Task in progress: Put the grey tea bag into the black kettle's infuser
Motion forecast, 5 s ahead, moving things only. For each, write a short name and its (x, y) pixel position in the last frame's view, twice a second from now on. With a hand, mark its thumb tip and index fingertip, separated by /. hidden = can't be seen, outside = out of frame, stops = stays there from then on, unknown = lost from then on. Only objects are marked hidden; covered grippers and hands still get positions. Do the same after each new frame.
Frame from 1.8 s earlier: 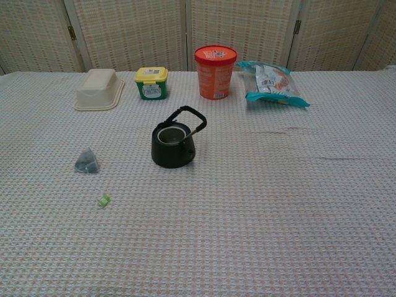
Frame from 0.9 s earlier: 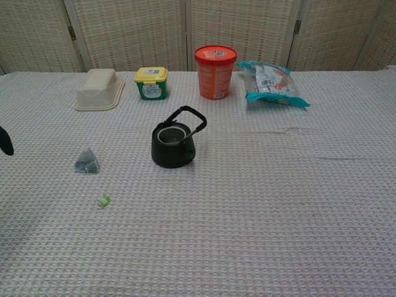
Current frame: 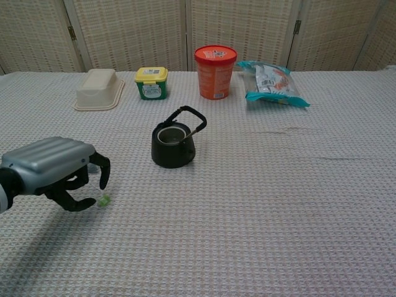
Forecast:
grey tea bag: (87, 162) (87, 162) (87, 162) (87, 162) (87, 162) (87, 162) (87, 162) (87, 162) (87, 162) (92, 158) (119, 159)
five-fingered robot hand: (94, 201)/(102, 187) (101, 201)/(110, 191) (102, 206)/(111, 196) (105, 207)/(111, 198) (106, 205)/(110, 197) (104, 202)/(109, 195) (103, 199)/(106, 192) (100, 196)/(103, 191) (99, 186)/(101, 182) (101, 136)/(102, 132) (116, 95)/(118, 91)

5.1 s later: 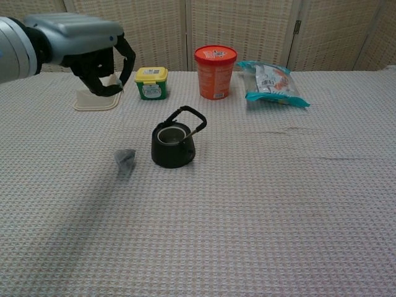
grey tea bag: (125, 159) (144, 144) (178, 127) (173, 137) (169, 126) (169, 126) (169, 127) (171, 132) stops
five-fingered robot hand: (120, 88)/(121, 84) (138, 58)/(139, 54) (167, 37)/(168, 33) (161, 44)/(163, 40) (155, 45)/(156, 41) (135, 78)/(136, 74) (138, 116)/(139, 112) (144, 152)/(164, 119) (127, 147)/(157, 95) (133, 132)/(158, 118) (142, 140)/(166, 128)

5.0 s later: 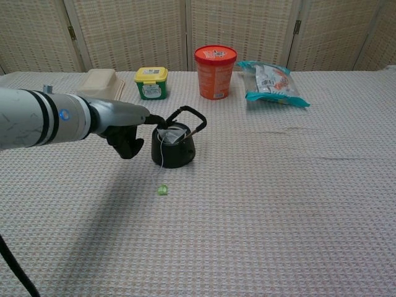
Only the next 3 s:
five-fingered robot hand: (142, 140)/(166, 128) (142, 148)/(165, 135) (146, 156)/(169, 142) (155, 139)/(183, 126) (86, 77)/(119, 41) outside outside

